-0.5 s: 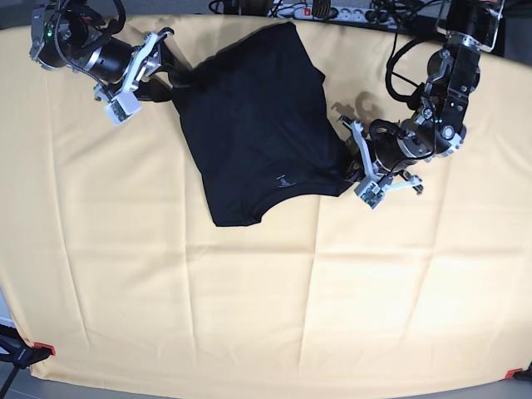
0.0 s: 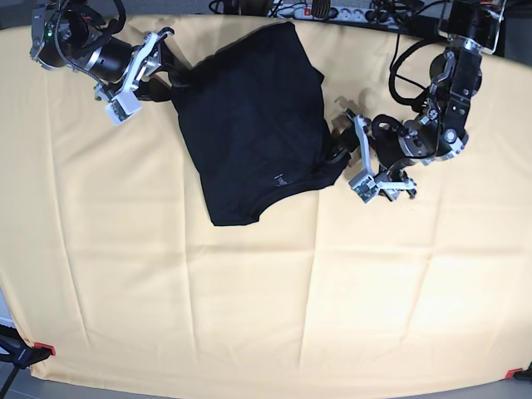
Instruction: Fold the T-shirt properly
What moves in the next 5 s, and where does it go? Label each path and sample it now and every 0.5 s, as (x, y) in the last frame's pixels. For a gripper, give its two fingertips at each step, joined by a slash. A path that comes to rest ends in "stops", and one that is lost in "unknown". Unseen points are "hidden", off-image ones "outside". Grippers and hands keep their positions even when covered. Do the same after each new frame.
black T-shirt: (255, 126) (253, 128) (250, 130) (252, 133) (252, 133) (252, 136) (251, 137) (249, 136) (250, 138) (252, 133) (252, 133)
robot's left gripper: (339, 182)/(316, 154) (336, 187)/(318, 155) (314, 163)/(308, 152) (320, 178)/(318, 176) (319, 178)/(317, 175) (321, 187)/(319, 185) (316, 197)/(314, 194) (302, 204)/(301, 201) (297, 211)/(296, 208) (330, 225)/(316, 205) (356, 190)/(356, 190)
robot's right gripper: (194, 82)/(176, 97) (194, 82)/(176, 97) (196, 82)/(178, 97) (200, 84)/(192, 91) (192, 95)/(176, 106) (188, 100)/(185, 102) (191, 92)/(187, 94) (200, 75)/(197, 77) (201, 68)/(198, 70) (213, 74)/(189, 93) (176, 99)/(175, 100)

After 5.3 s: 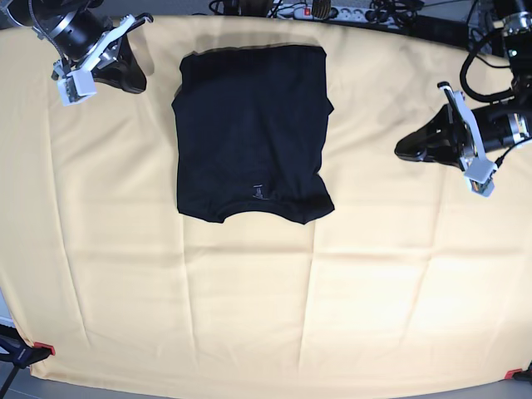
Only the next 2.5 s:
robot's left gripper: (387, 149)/(387, 149) (389, 38)/(389, 37) outside outside outside outside
robot's right gripper: (145, 90)/(144, 91) (120, 19)/(118, 19) outside outside outside outside

